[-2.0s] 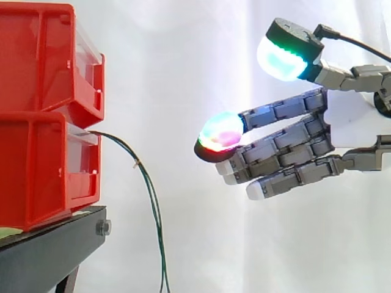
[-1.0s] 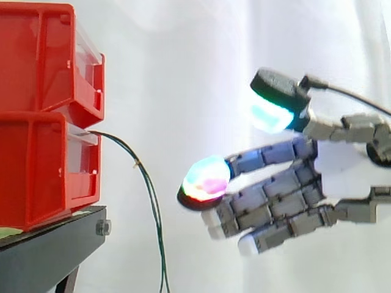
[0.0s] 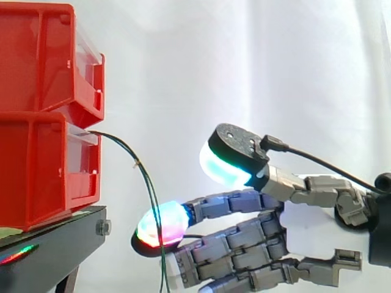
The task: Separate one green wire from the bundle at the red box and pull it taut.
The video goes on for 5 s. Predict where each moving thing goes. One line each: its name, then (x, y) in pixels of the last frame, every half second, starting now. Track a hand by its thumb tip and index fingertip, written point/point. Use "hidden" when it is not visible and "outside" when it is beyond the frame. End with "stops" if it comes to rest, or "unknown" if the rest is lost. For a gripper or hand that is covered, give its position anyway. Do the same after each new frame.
green wire: (153, 193) (153, 193) (152, 192) (151, 192) (166, 195) (173, 186) (177, 185) (186, 182) (212, 166) (241, 132) (240, 119)
green wire: (150, 194) (150, 194) (149, 194) (148, 193) (162, 197) (169, 189) (170, 189) (178, 187) (207, 168) (239, 132) (237, 120)
green wire with tape tag: (152, 193) (152, 193) (151, 193) (150, 193) (164, 195) (172, 187) (177, 186) (185, 183) (210, 166) (219, 148) (170, 180)
five-fingered robot hand: (205, 164)/(144, 226) (197, 150)/(129, 223) (192, 136)/(117, 216) (190, 122)/(106, 206) (192, 151)/(112, 240) (175, 108)/(91, 206) (178, 103)/(107, 199) (187, 118)/(135, 203) (201, 111)/(173, 172) (209, 69)/(188, 109) (204, 72)/(186, 97)

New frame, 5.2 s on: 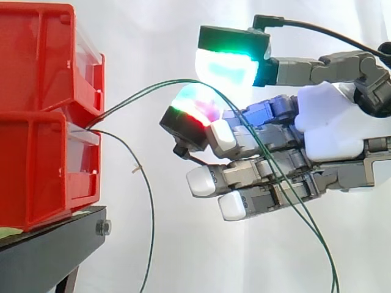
green wire: (239, 114) (236, 115) (234, 111) (236, 109) (236, 112) (240, 120) (245, 124) (249, 120) (250, 118) (252, 115) (257, 107)
green wire: (236, 115) (232, 115) (230, 112) (230, 111) (230, 115) (235, 122) (239, 127) (239, 128) (240, 128) (244, 125) (250, 120)
green wire with tape tag: (150, 193) (159, 192) (158, 192) (154, 192) stops
five-fingered robot hand: (203, 73)/(186, 92) (204, 74)/(186, 93) (204, 68)/(189, 93) (206, 69)/(190, 93) (213, 79)/(191, 96) (213, 90)/(202, 108) (212, 96)/(209, 115) (211, 96)/(207, 111) (210, 95)/(207, 108) (211, 92)/(209, 105) (215, 84)/(215, 96)

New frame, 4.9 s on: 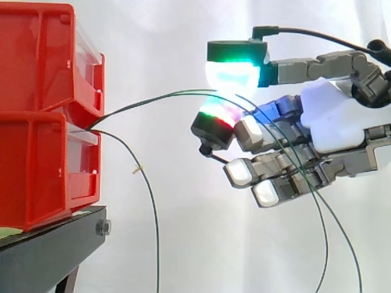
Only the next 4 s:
green wire: (256, 107) (261, 105) (259, 109) (257, 113) stops
green wire: (252, 115) (240, 137) (185, 170) (141, 196) stops
robot's hand: (259, 111) (260, 112) (248, 111) (253, 144) (246, 131) stops

